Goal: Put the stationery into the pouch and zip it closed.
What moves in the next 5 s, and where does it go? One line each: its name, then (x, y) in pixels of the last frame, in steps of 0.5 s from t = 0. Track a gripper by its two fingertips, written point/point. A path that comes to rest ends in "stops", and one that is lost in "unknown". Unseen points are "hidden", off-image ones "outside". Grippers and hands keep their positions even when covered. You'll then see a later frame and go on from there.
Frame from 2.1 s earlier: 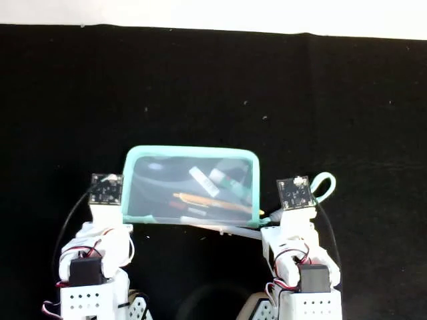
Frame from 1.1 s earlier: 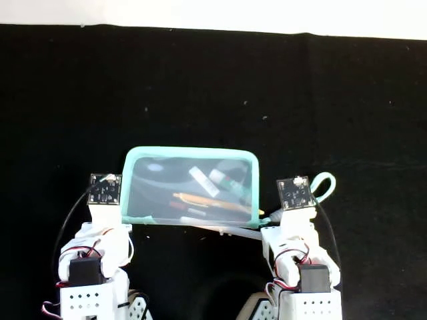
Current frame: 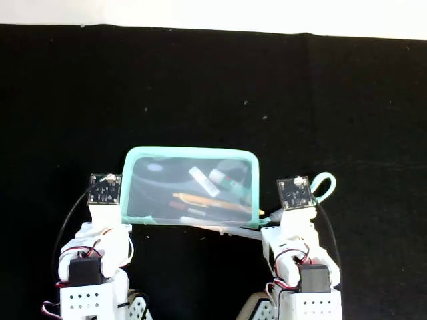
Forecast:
left gripper: (107, 225)/(116, 225) (106, 223)/(116, 223) (102, 205)/(123, 205) (97, 199)/(121, 200) (89, 195)/(115, 197) (77, 184)/(105, 186) (72, 176)/(97, 180) (79, 182)/(109, 195) (110, 197)/(140, 209) (121, 196)/(158, 210) (120, 194)/(158, 205)
right gripper: (286, 225)/(294, 224) (286, 225)/(294, 224) (278, 209)/(289, 208) (273, 194)/(285, 193) (273, 187)/(285, 186) (278, 193)/(290, 191) (284, 190)/(296, 187) (297, 178)/(309, 175) (313, 175)/(329, 176) (321, 177)/(341, 183) (321, 176)/(342, 185)

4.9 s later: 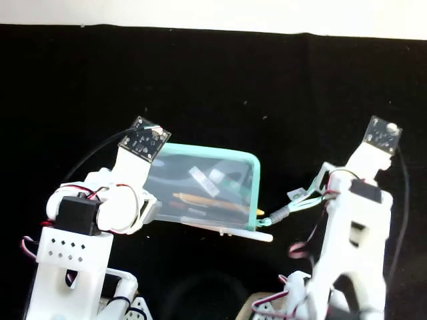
mint mesh zipper pouch: (189, 185) (189, 185) (189, 185) (189, 185) (190, 185) (191, 187) (195, 183) (191, 177) (182, 178) (171, 191) (172, 205)
left gripper: (121, 194)/(159, 206) (116, 193)/(152, 203) (115, 193)/(151, 202) (115, 193)/(151, 202) (115, 193)/(151, 202) (115, 185)/(151, 195) (119, 162)/(163, 167) (113, 142)/(164, 143) (102, 126)/(156, 122) (82, 121)/(138, 113) (70, 126)/(122, 119)
right gripper: (322, 176)/(342, 185) (320, 178)/(341, 186) (320, 179)/(337, 186) (320, 179)/(332, 185) (321, 180)/(329, 184) (331, 148)/(339, 151) (327, 91)/(336, 91) (288, 60)/(297, 60) (225, 64)/(234, 61) (185, 85)/(193, 78) (177, 76)/(186, 66)

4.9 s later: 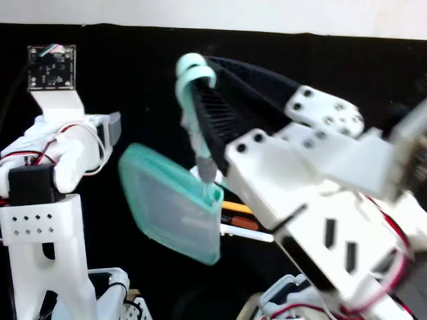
mint mesh zipper pouch: (173, 203) (168, 213) (169, 212) (169, 211) (170, 210) (171, 210) (169, 212) (168, 215) (173, 223) (189, 239) (198, 249)
left gripper: (65, 124)/(119, 117) (89, 134)/(135, 130) (76, 145)/(118, 144) (63, 157)/(102, 157) (60, 178)/(94, 181) (75, 204)/(101, 210) (95, 186)/(118, 192) (116, 168)/(135, 175) (140, 155)/(156, 163) (169, 149)/(184, 159) (184, 139)/(199, 149)
right gripper: (192, 72)/(202, 62) (114, 92)/(122, 82) (119, 87)/(127, 77) (124, 82)/(132, 72) (131, 76)/(139, 67) (139, 73)/(147, 63) (133, 82)/(141, 71) (126, 91)/(135, 79) (122, 95)/(131, 82) (123, 91)/(131, 78) (129, 88)/(138, 76)

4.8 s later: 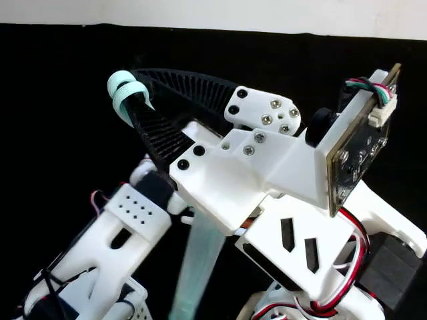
mint mesh zipper pouch: (199, 248) (198, 249) (199, 245) (202, 237) (214, 210) (231, 183) (250, 154) (258, 133) (222, 148) (193, 151) (174, 140)
left gripper: (186, 146)/(201, 157) (181, 128)/(196, 137) (170, 114)/(187, 121) (155, 104)/(176, 109) (154, 97)/(176, 103) (153, 95)/(176, 100) (153, 95)/(176, 100) (148, 95)/(171, 100) (123, 96)/(147, 98) (97, 93)/(121, 90) (66, 85)/(93, 73)
right gripper: (123, 89)/(131, 76) (139, 88)/(148, 76) (144, 83)/(154, 71) (143, 75)/(153, 63) (200, 21)/(213, 18) (241, 0)/(254, 0) (270, 0)/(283, 0) (283, 0)/(295, 0) (230, 0)/(241, 0) (188, 0)/(199, 0) (165, 0)/(175, 0)

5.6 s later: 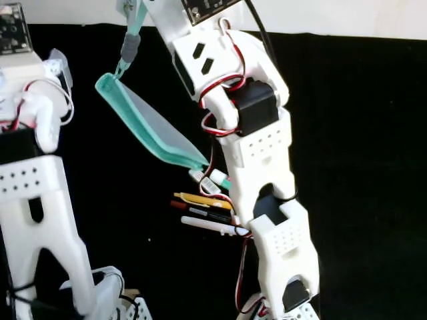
mint mesh zipper pouch: (152, 126) (152, 126) (152, 126) (153, 126) (152, 121) (138, 124) (127, 127) (124, 124) (126, 120) (138, 114) (235, 108)
left gripper: (29, 75)/(58, 53) (29, 70)/(69, 51) (53, 85)/(97, 79) (60, 83)/(103, 81) (69, 78)/(104, 78) (80, 76)/(97, 77) (77, 77)/(87, 78) (81, 74)/(91, 74) (83, 71)/(93, 70) (67, 75)/(78, 72) (0, 100)/(13, 92)
right gripper: (137, 0)/(147, 0) (137, 0)/(147, 0) (137, 0)/(147, 0) (149, 0)/(159, 0) (156, 0)/(166, 0) (158, 0)/(168, 0) (175, 0)/(185, 0) (215, 0)/(225, 0) (238, 0)/(248, 0) (266, 0)/(277, 0) (327, 0)/(338, 0)

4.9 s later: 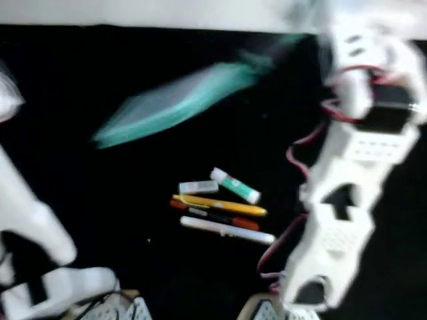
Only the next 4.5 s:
mint mesh zipper pouch: (177, 104) (282, 107) (257, 109) (238, 143) (227, 134) (210, 122) (199, 155) (202, 164) (194, 161) (210, 156)
left gripper: (0, 100)/(10, 92) (0, 100)/(15, 91) (0, 101)/(15, 91) (0, 101)/(20, 91) (0, 101)/(23, 90) (2, 102)/(27, 90) (26, 96)/(55, 87) (83, 87)/(116, 86) (139, 94)/(170, 97) (162, 111)/(189, 117)
right gripper: (326, 0)/(337, 0) (298, 0)/(309, 0) (216, 6)/(226, 4) (178, 5)/(187, 3) (184, 1)/(195, 0) (189, 0)/(200, 0) (184, 0)/(195, 0) (178, 0)/(189, 0) (183, 0)/(194, 0) (203, 0)/(215, 0)

